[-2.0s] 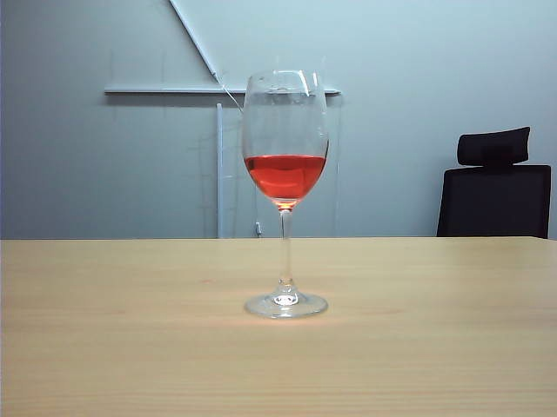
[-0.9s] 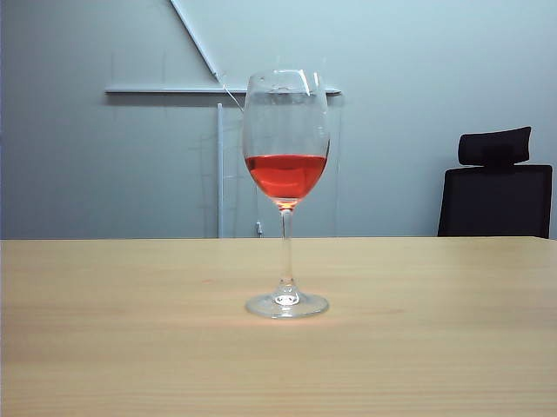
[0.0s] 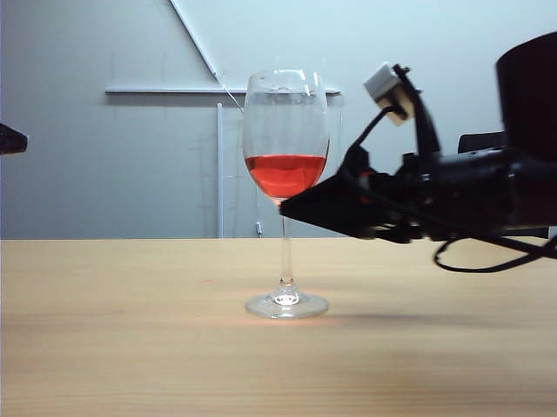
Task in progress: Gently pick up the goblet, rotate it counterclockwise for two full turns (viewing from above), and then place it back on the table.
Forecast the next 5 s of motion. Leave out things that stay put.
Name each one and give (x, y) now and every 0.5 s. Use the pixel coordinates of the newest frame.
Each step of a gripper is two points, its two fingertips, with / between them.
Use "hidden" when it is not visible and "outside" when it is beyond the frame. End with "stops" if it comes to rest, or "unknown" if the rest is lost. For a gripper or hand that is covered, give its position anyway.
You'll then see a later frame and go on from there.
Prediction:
goblet with red liquid: (285, 189) (285, 189) (275, 189) (273, 185) (276, 181) (278, 165) (290, 141) (283, 128) (270, 107) (257, 65) (279, 79)
robot's right gripper: (284, 209)/(322, 217) (264, 210)/(297, 217) (239, 220)/(268, 226) (246, 217)/(259, 220) (253, 214)/(256, 216) (255, 189)/(258, 193) (271, 169)/(275, 171) (269, 165)/(273, 166) (267, 149)/(271, 148) (240, 93)/(244, 94) (256, 108)/(260, 111)

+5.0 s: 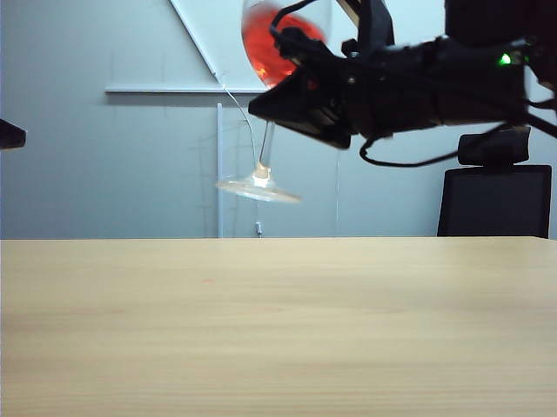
goblet with red liquid: (278, 77) (297, 119) (292, 136) (288, 121) (282, 115) (280, 47) (294, 55) (304, 122) (292, 165) (287, 172) (286, 185)
robot's right gripper: (255, 107)/(259, 109) (272, 149)/(276, 152) (269, 166)/(273, 169) (272, 158)/(276, 159) (277, 162)/(281, 161) (258, 73)/(262, 74) (268, 87)/(272, 89) (285, 158)/(289, 159) (270, 205)/(274, 206) (270, 208)/(274, 208) (271, 221)/(274, 221)

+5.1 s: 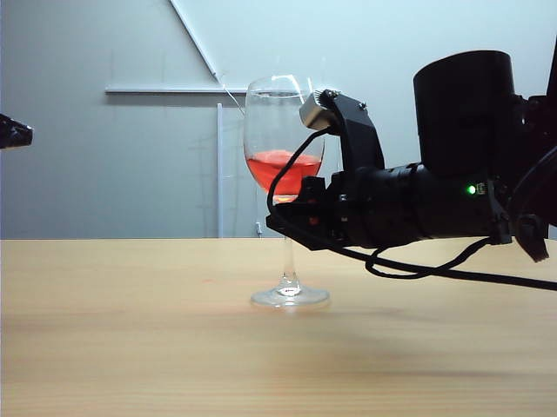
robot's left gripper: (31, 137)/(31, 137) (31, 137)/(31, 137) (26, 139)/(26, 139) outside outside outside stops
robot's right gripper: (271, 221)/(274, 221) (268, 217)/(282, 217) (277, 231)/(304, 230) (341, 196)/(382, 195) (417, 122)/(417, 122) (481, 84)/(481, 84) (484, 83)/(484, 83) (484, 83)/(484, 83) outside outside outside

